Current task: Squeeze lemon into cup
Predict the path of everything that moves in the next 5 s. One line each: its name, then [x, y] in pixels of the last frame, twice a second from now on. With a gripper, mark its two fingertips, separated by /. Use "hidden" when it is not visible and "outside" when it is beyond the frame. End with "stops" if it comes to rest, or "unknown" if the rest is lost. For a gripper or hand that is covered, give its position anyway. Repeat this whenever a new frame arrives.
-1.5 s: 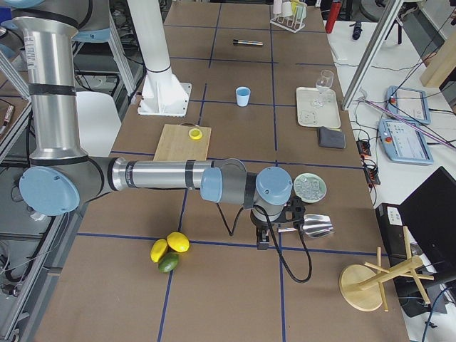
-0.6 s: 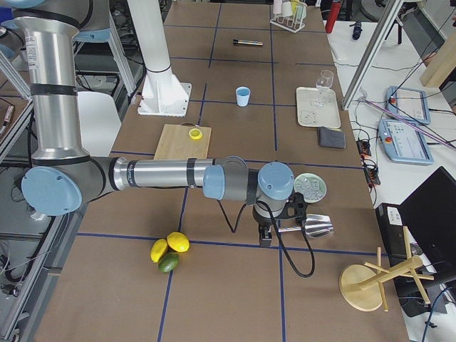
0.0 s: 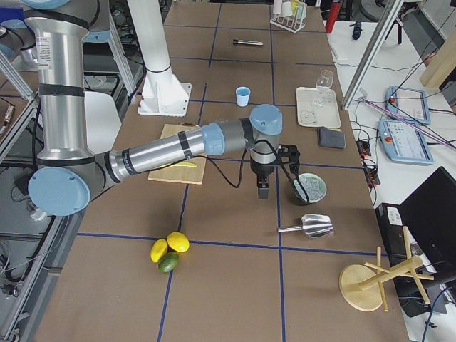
robot's left gripper: outside outside outside/[266, 5] stops
robot's right gripper: [260, 175]/[262, 197] [248, 142]/[248, 160] [238, 125]/[237, 141] [218, 114]/[215, 129] [201, 113]/[196, 126] [195, 121]/[191, 135] [194, 126]/[190, 139] [194, 125]/[190, 138] [194, 127]/[190, 140] stops

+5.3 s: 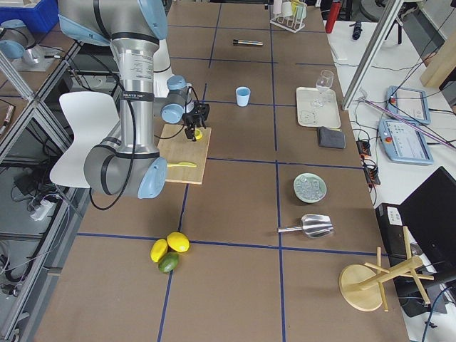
yellow lemon slice: [197, 134] [198, 134] [198, 134] [199, 133] [200, 132] [202, 132] [203, 131] [204, 126] [216, 111] [228, 96] [241, 83]
robot's right gripper: [198, 128]/[194, 141] [199, 128]/[195, 140] [200, 129]/[196, 140] [200, 129]/[197, 140] [200, 130]/[197, 139] [201, 130]/[199, 138] [204, 130]/[201, 137] [205, 125]/[202, 133] [208, 109]/[205, 116] [224, 89]/[220, 96] [242, 83]/[239, 89]

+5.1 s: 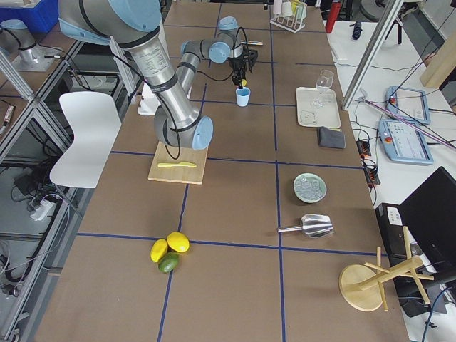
robot's left gripper: [266, 3]/[265, 9] [267, 3]/[265, 9] [267, 3]/[265, 9] [267, 3]/[265, 8] [267, 3]/[266, 9] [265, 14]/[264, 20] [261, 22]/[260, 28] [259, 25]/[259, 32] [254, 33]/[253, 40] [251, 37]/[250, 44] [251, 38]/[250, 44]
robot's right gripper: [243, 82]/[240, 89] [251, 81]/[248, 87] [248, 85]/[245, 91] [247, 86]/[244, 93] [248, 82]/[243, 92] [258, 83]/[254, 95] [272, 97]/[270, 112] [282, 115]/[282, 133] [283, 126]/[286, 145] stops

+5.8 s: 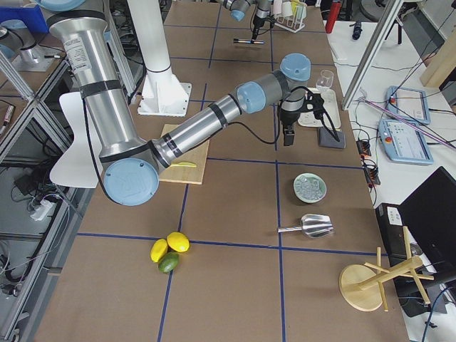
metal muddler with black tip: [249, 41] [257, 30] [265, 19] [274, 7] [271, 16] [267, 27] [260, 37] [253, 46] [249, 57] [247, 67] [247, 74]
robot's left gripper: [251, 40]/[251, 42] [261, 29]/[261, 31] [274, 14]/[273, 16] [279, 3]/[277, 5] [278, 11]/[276, 12] [270, 23]/[269, 24] [263, 28]/[262, 29] [255, 41]/[254, 43] [250, 52]/[248, 54] [249, 61]/[248, 64] [249, 69]/[248, 71]
robot's right gripper: [284, 125]/[286, 145] [284, 125]/[286, 145] [283, 130]/[284, 150] [280, 139]/[280, 159] [277, 151]/[276, 172] [277, 157]/[275, 177] [277, 158]/[275, 178] [276, 160]/[273, 180] [275, 162]/[272, 182] stops

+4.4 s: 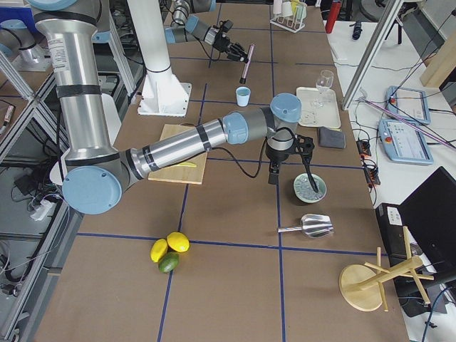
metal muddler with black tip: [247, 64] [247, 72] [248, 78] [248, 83] [250, 78] [251, 72] [258, 61] [265, 51] [268, 43] [263, 39] [259, 35]
robot's left gripper: [249, 59]/[248, 61] [249, 67]/[248, 70] [249, 72]/[248, 74] [250, 76]/[248, 79] [250, 76]/[249, 79] [253, 67]/[251, 70] [264, 53]/[262, 55] [273, 47]/[271, 49] [273, 37]/[271, 39] [269, 30]/[268, 33] [261, 32]/[260, 34]
robot's right gripper: [275, 162]/[272, 183] [275, 163]/[272, 184] [275, 164]/[272, 184] [276, 165]/[273, 185] [276, 165]/[273, 185] [276, 165]/[273, 186] [277, 176]/[275, 198] [271, 199]/[272, 223] [264, 210]/[266, 235] [266, 209]/[267, 234] [267, 207]/[269, 231]

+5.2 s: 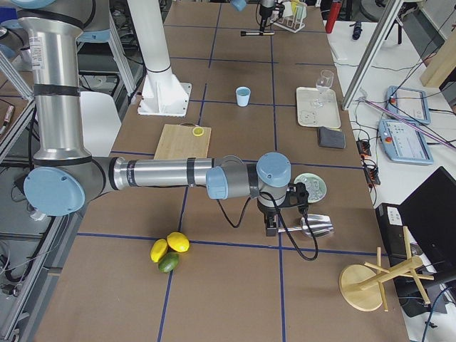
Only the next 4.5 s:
metal muddler with black tip: [257, 33] [257, 37] [256, 40] [256, 43] [255, 45] stops
robot's left gripper: [260, 32]/[260, 35] [258, 36]/[258, 38] [258, 39]/[258, 42] [258, 41]/[258, 43] [258, 39]/[257, 45] [262, 33]/[261, 42] [278, 6]/[276, 14] outside outside outside
robot's right gripper: [267, 206]/[269, 231] [270, 204]/[272, 228] [272, 202]/[275, 227] [273, 201]/[276, 226] [273, 201]/[276, 226] [275, 200]/[279, 224] [273, 202]/[276, 226] [272, 203]/[274, 228] [270, 207]/[272, 231] [268, 209]/[269, 234]

